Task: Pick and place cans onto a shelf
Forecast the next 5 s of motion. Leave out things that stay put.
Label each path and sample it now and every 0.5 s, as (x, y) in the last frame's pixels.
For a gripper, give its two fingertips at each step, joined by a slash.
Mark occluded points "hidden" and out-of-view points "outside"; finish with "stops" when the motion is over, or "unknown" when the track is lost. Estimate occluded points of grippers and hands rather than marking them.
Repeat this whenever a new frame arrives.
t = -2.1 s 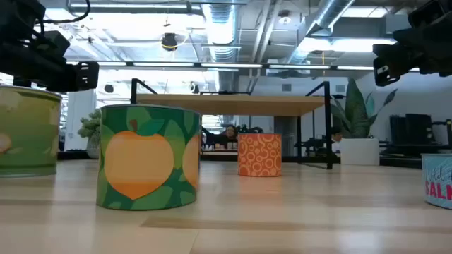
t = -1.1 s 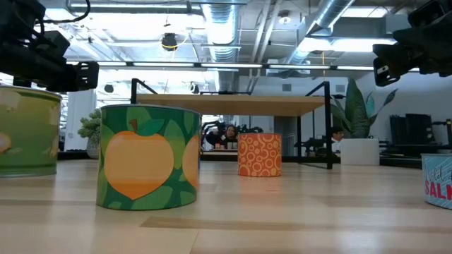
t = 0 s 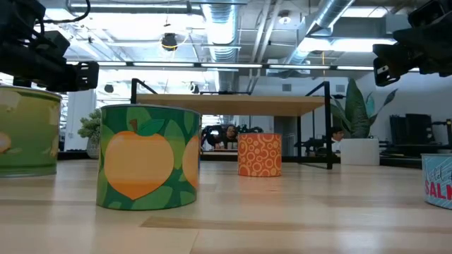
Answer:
robot's left gripper: (88, 88)/(88, 88) (88, 88)/(88, 88) (94, 87)/(94, 87) (125, 62)/(125, 62) (99, 19)/(99, 19) outside (90, 30)/(72, 15) (92, 46)/(80, 33) (68, 84)/(57, 72) (54, 97)/(43, 89) (52, 102)/(41, 96)
robot's right gripper: (395, 37)/(374, 50) (395, 37)/(374, 50) (396, 37)/(374, 49) (396, 27)/(374, 39) (396, 26)/(374, 39) (396, 27)/(374, 39) (396, 27)/(374, 39) (396, 29)/(374, 41) (396, 38)/(374, 50) stops

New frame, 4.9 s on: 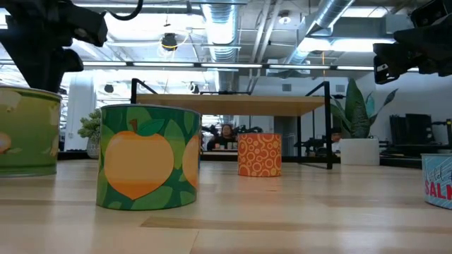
olive green can: (20, 131) (20, 131) (20, 131) (24, 130) (46, 119) (71, 113) (113, 81) (152, 58) (167, 68) (169, 71) (170, 74)
robot's left gripper: (51, 101)/(40, 94) (52, 108)/(41, 103) (50, 107)/(42, 104) (47, 106)/(46, 106) (64, 84)/(64, 84) (78, 83)/(78, 83) (115, 45)/(115, 45) (154, 36)/(154, 36) (174, 52)/(174, 52) (175, 66)/(175, 66) (174, 68)/(173, 67)

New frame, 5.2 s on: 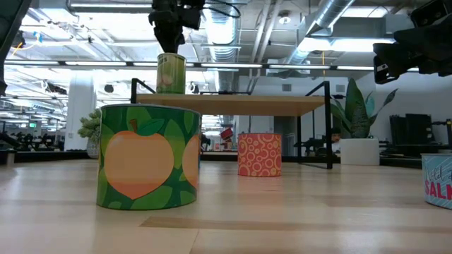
robot's left gripper: (174, 66)/(173, 64) (182, 22)/(182, 17) outside outside outside outside outside outside outside outside outside

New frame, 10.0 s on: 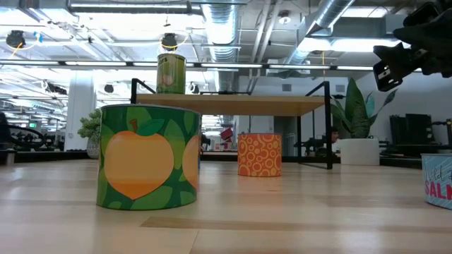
yellow and red can: hidden hidden hidden hidden hidden hidden hidden hidden hidden (139, 52) (167, 50)
robot's left gripper: outside outside outside outside outside outside outside outside outside (90, 21)/(90, 21) (176, 22)/(176, 22)

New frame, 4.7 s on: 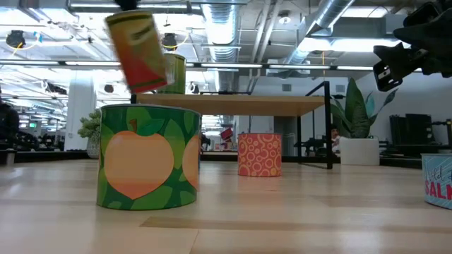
yellow and red can: (139, 52) (192, 49) (213, 38) (218, 46) (217, 63) (217, 61) (219, 58) (217, 63) (218, 69) (221, 73) (223, 75)
robot's left gripper: (138, 25)/(138, 25) (197, 27)/(197, 27) (201, 19)/(201, 19) (212, 28)/(212, 28) (213, 48)/(213, 48) (212, 45)/(212, 45) (216, 38)/(216, 38) (213, 40)/(213, 40) (220, 50)/(220, 50) (218, 58)/(218, 58) (219, 60)/(220, 59)
robot's right gripper: (396, 37)/(375, 53) (396, 37)/(375, 53) (396, 37)/(375, 52) (396, 35)/(376, 52) (396, 34)/(376, 53) (397, 35)/(376, 53) (396, 35)/(377, 53) (396, 35)/(377, 53) (399, 33)/(379, 52) (409, 27)/(386, 48) (410, 27)/(387, 48)

